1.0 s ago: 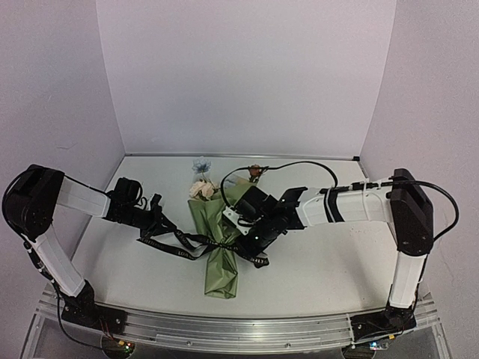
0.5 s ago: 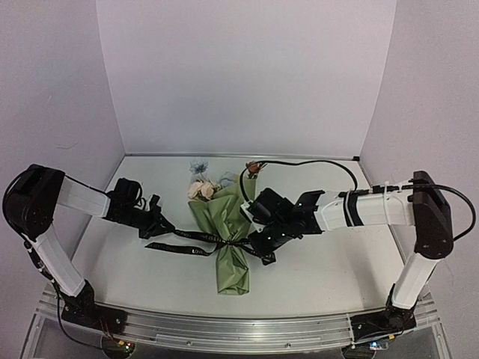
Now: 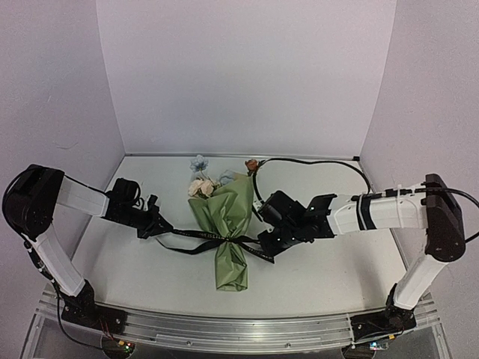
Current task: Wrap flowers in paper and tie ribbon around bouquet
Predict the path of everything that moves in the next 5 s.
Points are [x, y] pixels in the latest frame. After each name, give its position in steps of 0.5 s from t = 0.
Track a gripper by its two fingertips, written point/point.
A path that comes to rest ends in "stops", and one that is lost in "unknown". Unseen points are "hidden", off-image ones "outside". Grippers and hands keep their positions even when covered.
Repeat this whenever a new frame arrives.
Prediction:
bouquet wrapped in green paper: [225, 221] [224, 221] [224, 221] [222, 221] [222, 221] [222, 221] [223, 218] [225, 218] [231, 218] [239, 218] [232, 220]
black ribbon with gold lettering: [216, 242] [215, 242] [217, 242] [219, 242] [219, 242] [219, 242] [222, 239] [224, 240] [232, 241] [243, 243] [233, 246]
left gripper: [174, 227]/[172, 230] [173, 228]/[171, 231] [172, 228]/[171, 231] [171, 228]/[170, 231] [171, 228]/[170, 231] [171, 227]/[170, 230] [169, 225]/[168, 228] [169, 229]/[168, 232] [167, 228]/[165, 232] [164, 227]/[162, 231] [172, 223]/[166, 229]
right gripper: [260, 242]/[263, 246] [269, 242]/[271, 247] [274, 240]/[277, 246] [271, 245]/[274, 250] [270, 245]/[273, 249] [269, 245]/[272, 248] [284, 242]/[287, 247] [292, 239]/[293, 246] [292, 241]/[293, 248] [289, 244]/[291, 252] [256, 250]/[258, 258]

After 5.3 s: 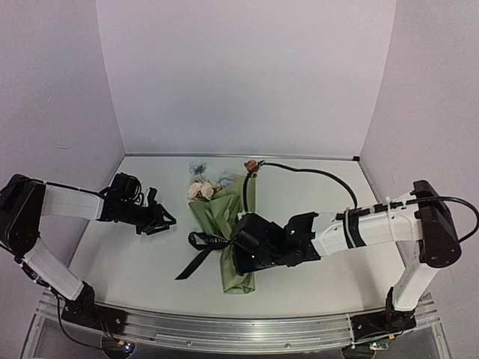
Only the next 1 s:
left gripper: [177, 221]/[169, 228] [178, 221]/[168, 229] [182, 194]/[163, 206]
right gripper: [235, 254]/[237, 261] [274, 242]/[278, 258] [304, 220]/[306, 244]

